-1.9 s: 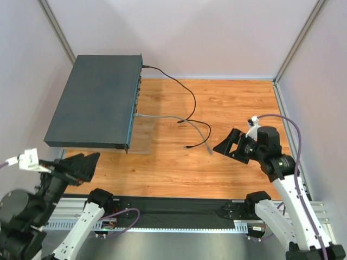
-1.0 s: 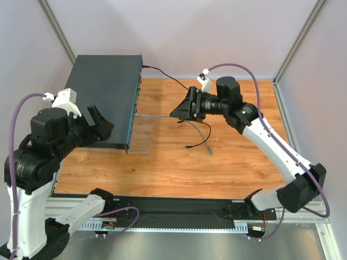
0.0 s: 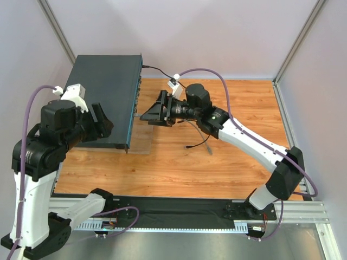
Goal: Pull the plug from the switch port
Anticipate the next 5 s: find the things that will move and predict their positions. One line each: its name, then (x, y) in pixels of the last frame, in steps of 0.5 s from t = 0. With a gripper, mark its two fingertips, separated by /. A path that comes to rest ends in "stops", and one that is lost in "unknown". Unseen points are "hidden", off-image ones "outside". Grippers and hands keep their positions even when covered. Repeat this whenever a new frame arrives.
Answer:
robot's left gripper: (95, 127)/(112, 124) (94, 131)/(111, 129) (98, 133)/(114, 130) (101, 133)/(116, 131) (100, 134)/(115, 132) (101, 135)/(116, 133) (101, 136)/(115, 134) (103, 137)/(116, 136) stops
robot's right gripper: (141, 117)/(148, 121) (140, 114)/(144, 119) (140, 113)/(143, 118) (137, 115)/(141, 120) (134, 114)/(137, 119) (134, 113)/(135, 115) (134, 112)/(134, 112) (133, 110)/(135, 113) (133, 110)/(135, 114) (133, 113)/(134, 114) (133, 114)/(133, 114)

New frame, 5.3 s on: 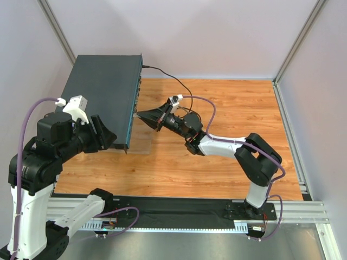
grey ethernet cable: (178, 115) (233, 114) (249, 137) (248, 142) stops
robot's left gripper: (104, 137)/(116, 135) (103, 131)/(115, 129) (108, 119)/(121, 117) (108, 116)/(121, 115) (105, 121)/(119, 120) stops
robot's right gripper: (137, 113)/(137, 113) (191, 121)/(191, 121) (215, 163)/(217, 165) (193, 114)/(203, 123) (154, 56)/(158, 66) (142, 59)/(144, 65) (146, 65)/(147, 70) (144, 63)/(146, 68) (144, 63)/(144, 67) stops

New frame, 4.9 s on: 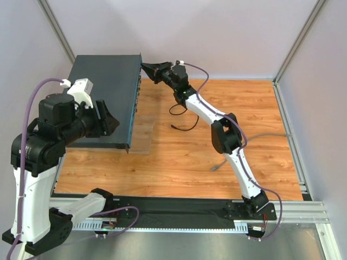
black ethernet cable: (181, 102) (188, 102) (215, 101) (243, 110) (247, 122) stops
robot's right gripper: (143, 64)/(143, 65) (148, 66)/(148, 67) (180, 66)/(181, 67) (211, 142)/(212, 142) (212, 155)/(223, 158) (186, 114)/(192, 116) (157, 94)/(161, 96) (143, 91)/(147, 93) (139, 97)/(142, 99) (137, 100)/(140, 102) (137, 101)/(138, 101)

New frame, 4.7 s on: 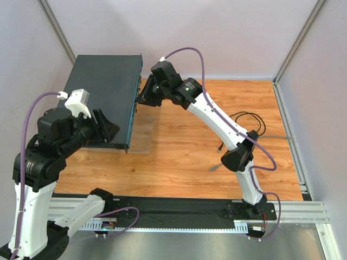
robot's left gripper: (108, 128)/(119, 127) (107, 128)/(119, 127) (107, 128)/(119, 127) (107, 128)/(119, 127) (107, 128)/(119, 127) (107, 128)/(119, 127) (111, 123)/(123, 122) (115, 106)/(127, 105) (121, 107)/(131, 106) (125, 106)/(133, 104) (136, 93)/(143, 93)
robot's right gripper: (137, 100)/(139, 101) (138, 101)/(138, 101) (140, 104)/(140, 104) (139, 104)/(139, 104) (139, 103)/(139, 103) (146, 103)/(146, 103) (154, 106)/(157, 106) (141, 96)/(145, 98) (138, 100)/(142, 102) (139, 92)/(141, 94) (148, 104)/(152, 106)

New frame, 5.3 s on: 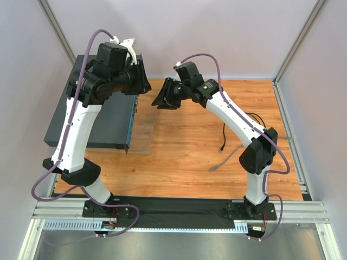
robot's left gripper: (143, 88)/(150, 88) (142, 92)/(147, 92) (144, 94)/(148, 94) (143, 94)/(147, 94) (142, 95)/(146, 95) (142, 98)/(147, 98) (148, 97)/(152, 97) (140, 102)/(144, 102) (139, 101)/(142, 102) (137, 104)/(142, 105) (137, 104)/(142, 105)
robot's right gripper: (153, 104)/(158, 107) (145, 102)/(145, 102) (142, 103)/(142, 103) (139, 103)/(139, 103) (139, 105)/(139, 105) (146, 108)/(146, 108) (185, 128)/(186, 129) (189, 133)/(190, 134) stops

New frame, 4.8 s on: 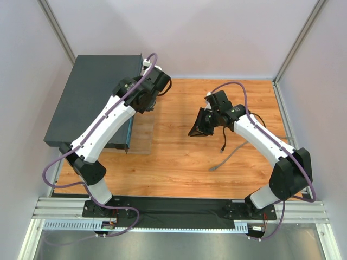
robot's left gripper: (137, 103)/(141, 104) (137, 104)/(141, 105) (137, 104)/(137, 104) (138, 104)/(138, 104) (139, 103)/(139, 103) (145, 111)/(145, 111) (143, 100)/(145, 100) (139, 101)/(145, 101) (136, 103)/(142, 103) (137, 106)/(142, 106) (137, 106)/(140, 107)

